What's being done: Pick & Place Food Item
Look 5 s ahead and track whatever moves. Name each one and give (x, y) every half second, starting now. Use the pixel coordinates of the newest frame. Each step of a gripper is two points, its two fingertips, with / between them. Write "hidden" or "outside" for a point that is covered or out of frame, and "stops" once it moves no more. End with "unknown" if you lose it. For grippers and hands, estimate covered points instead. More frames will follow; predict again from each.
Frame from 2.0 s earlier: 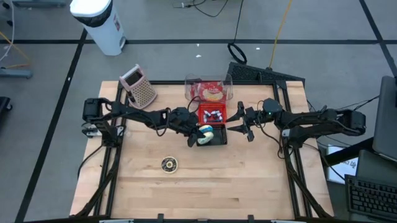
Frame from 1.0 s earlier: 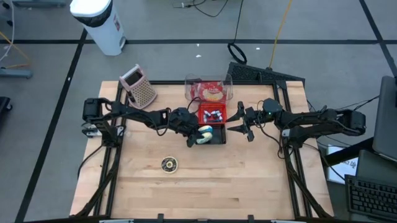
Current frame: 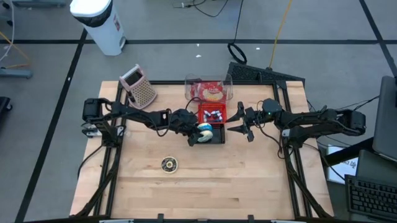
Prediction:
chocolate sprinkled donut: (169, 165) (169, 165) (169, 165) (169, 165) (169, 165) (171, 164) (189, 151) (200, 128) (203, 117) stops
robot's left gripper: (201, 132)/(203, 136) (197, 126)/(200, 131) (194, 134)/(195, 141) (168, 156)/(171, 163) (165, 155)/(169, 161) (167, 158)/(170, 164) (186, 151)/(186, 152) (204, 123)/(204, 124) (201, 111)/(201, 113) (201, 111)/(201, 113) (200, 112)/(203, 120)
robot's right gripper: (227, 128)/(225, 121) (227, 128)/(225, 121) (227, 128)/(225, 121) (227, 128)/(225, 121) (227, 128)/(225, 121) (227, 128)/(225, 121) (226, 133)/(224, 126) (220, 133)/(219, 126) (203, 127)/(206, 115) (201, 119)/(204, 112) (202, 119)/(203, 117)

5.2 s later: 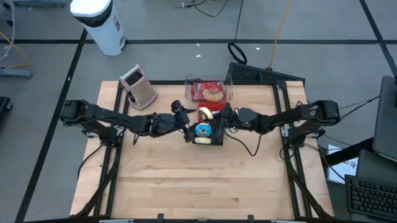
chocolate sprinkled donut: (205, 114) (219, 127) (218, 133) (217, 134) stops
robot's left gripper: (197, 110)/(202, 120) (190, 107)/(196, 118) (190, 106)/(196, 116) (190, 106)/(196, 116) (190, 107)/(196, 117) (190, 108)/(196, 118) (189, 110)/(195, 120) (159, 105)/(163, 116) (161, 117)/(163, 127) (157, 117)/(158, 127) (157, 118)/(158, 128)
robot's right gripper: (205, 119)/(205, 117) (218, 130)/(219, 129) (217, 136)/(218, 135) (217, 138)/(217, 136) (216, 140)/(218, 134) (215, 140)/(217, 134) (217, 135)/(219, 129) (241, 128)/(242, 120) (255, 123)/(256, 115) (253, 122)/(254, 115) (249, 126)/(250, 119)

